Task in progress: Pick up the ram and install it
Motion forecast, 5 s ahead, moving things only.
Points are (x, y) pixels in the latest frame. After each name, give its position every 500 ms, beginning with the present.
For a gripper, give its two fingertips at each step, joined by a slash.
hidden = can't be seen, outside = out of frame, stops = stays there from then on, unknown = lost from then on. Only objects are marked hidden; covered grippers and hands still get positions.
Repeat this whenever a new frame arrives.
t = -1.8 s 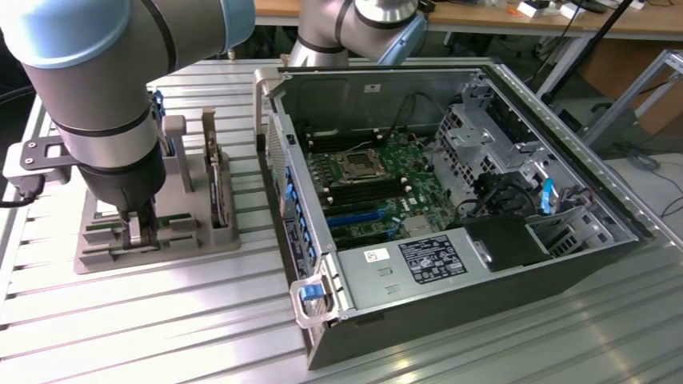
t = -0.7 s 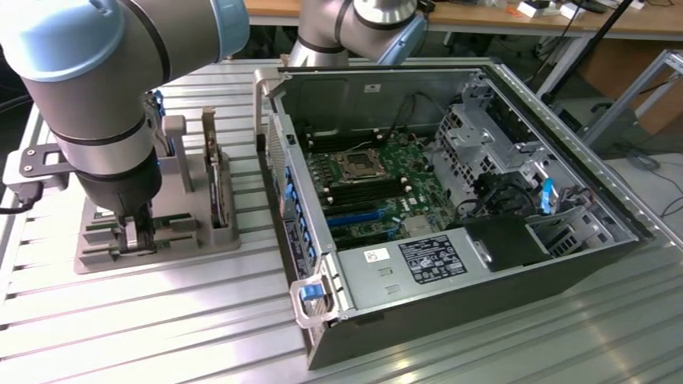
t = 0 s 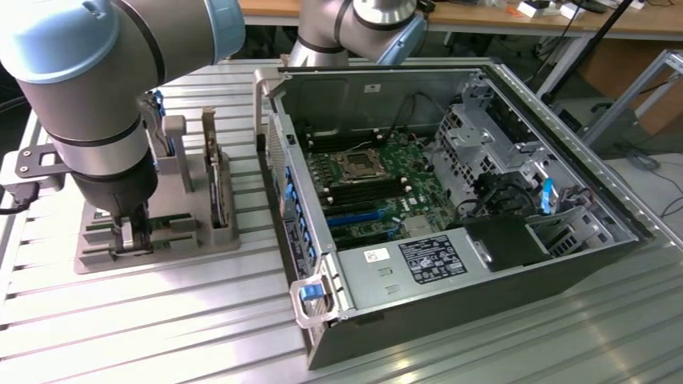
green RAM stick: (140, 240) (141, 239) (141, 239) (141, 238) (139, 235) (135, 231) (132, 228) (131, 226) (128, 222) (125, 219) (123, 215)
gripper: (144, 234)/(144, 250) (144, 238)/(144, 245) (144, 241)/(144, 243) (142, 237)/(142, 239) (139, 231)/(139, 233) (136, 225)/(137, 227) (135, 222)/(135, 224) (134, 220)/(134, 222) (132, 216)/(132, 218) (130, 211)/(130, 213) (128, 207)/(128, 209)

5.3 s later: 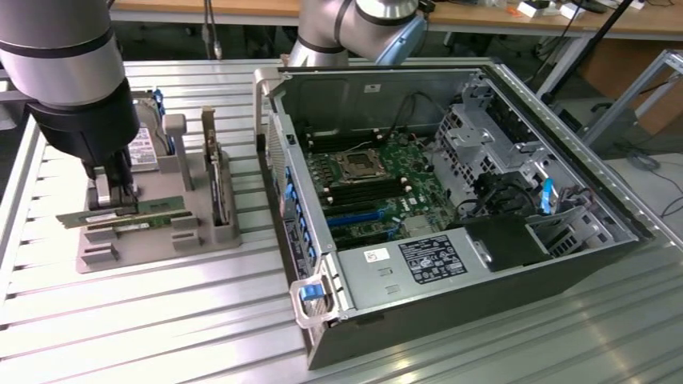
green RAM stick: (122, 213) (120, 209) (118, 206) (117, 203) (115, 199) (112, 195) (110, 190) (106, 184) (103, 177) (99, 171) (96, 165)
gripper: (127, 205)/(127, 208) (125, 202)/(125, 204) (124, 199)/(124, 201) (123, 196)/(123, 199) (121, 193)/(121, 195) (119, 188)/(119, 191) (117, 183)/(117, 186) (114, 178)/(114, 180) (111, 171)/(111, 174) (108, 166)/(108, 168) (105, 159)/(105, 161)

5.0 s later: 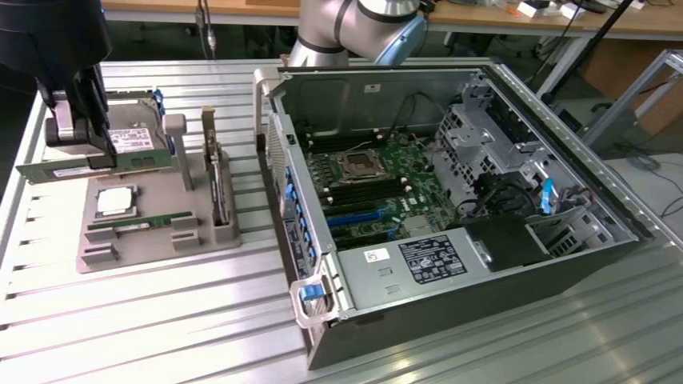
green RAM stick: (96, 165) (93, 160) (90, 155) (87, 149) (84, 144) (88, 142) (100, 141) (114, 140) (128, 140) (142, 140) (157, 140)
gripper: (105, 159)/(105, 161) (102, 153)/(102, 156) (98, 145)/(98, 147) (95, 138)/(95, 140) (93, 134)/(93, 136) (96, 134)/(95, 136) (112, 133)/(112, 135) (126, 132)/(126, 134) (138, 132)/(138, 135) (152, 133)/(152, 136) (167, 134)/(167, 136)

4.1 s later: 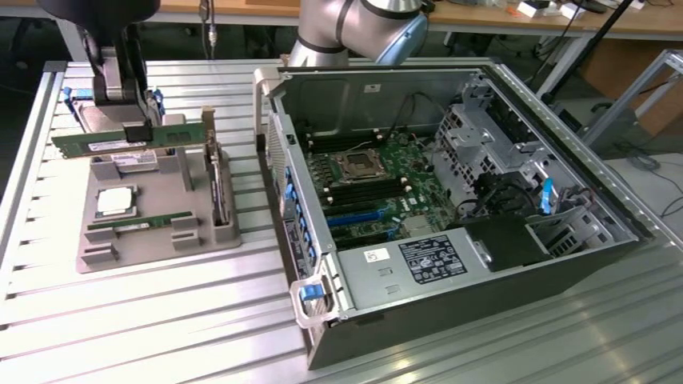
green RAM stick: (130, 140) (145, 140) (160, 140) (176, 140) (190, 140) (202, 139) (215, 138) (229, 138) (243, 137) (256, 136) (269, 135)
gripper: (141, 133)/(141, 135) (155, 133)/(155, 136) (170, 134)/(170, 136) (183, 133)/(183, 135) (197, 133)/(197, 135) (210, 132)/(210, 134) (221, 132)/(221, 134) (232, 131)/(233, 133) (240, 131)/(241, 133) (261, 130)/(262, 132) (276, 129)/(277, 131)

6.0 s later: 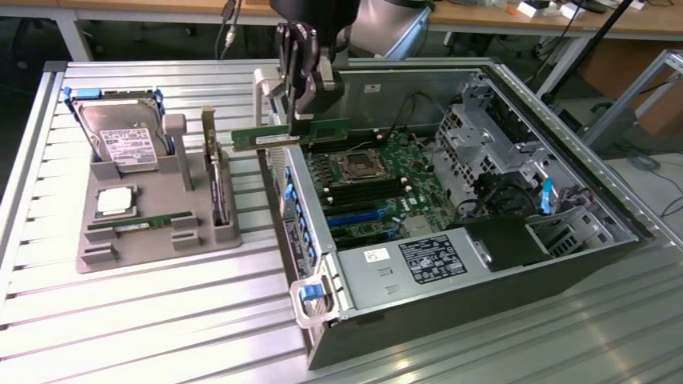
green RAM stick: (290, 134) (300, 134) (309, 134) (318, 133) (330, 132) (339, 132) (349, 132) (361, 130) (372, 131) (382, 130) (393, 129)
gripper: (295, 128)/(296, 130) (307, 127)/(307, 129) (315, 127)/(316, 129) (323, 126)/(324, 128) (335, 126)/(336, 128) (344, 125)/(345, 127) (352, 125)/(354, 127) (366, 124)/(367, 126) (377, 124)/(378, 126) (388, 123)/(389, 125) (401, 122)/(402, 124)

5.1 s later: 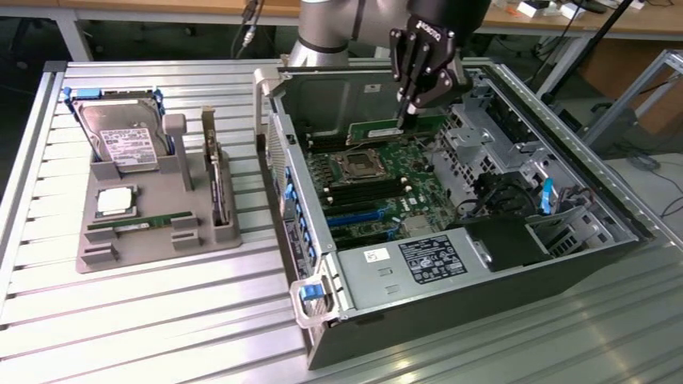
green RAM stick: (395, 129) (408, 128) (420, 128) (433, 127) (448, 125) (448, 120) (444, 113) stops
gripper: (404, 122)/(406, 124) (413, 122)/(414, 123) (427, 121)/(429, 122) (438, 120)/(439, 122) (454, 119)/(456, 120) (451, 110)/(453, 112) (449, 107)/(451, 109) stops

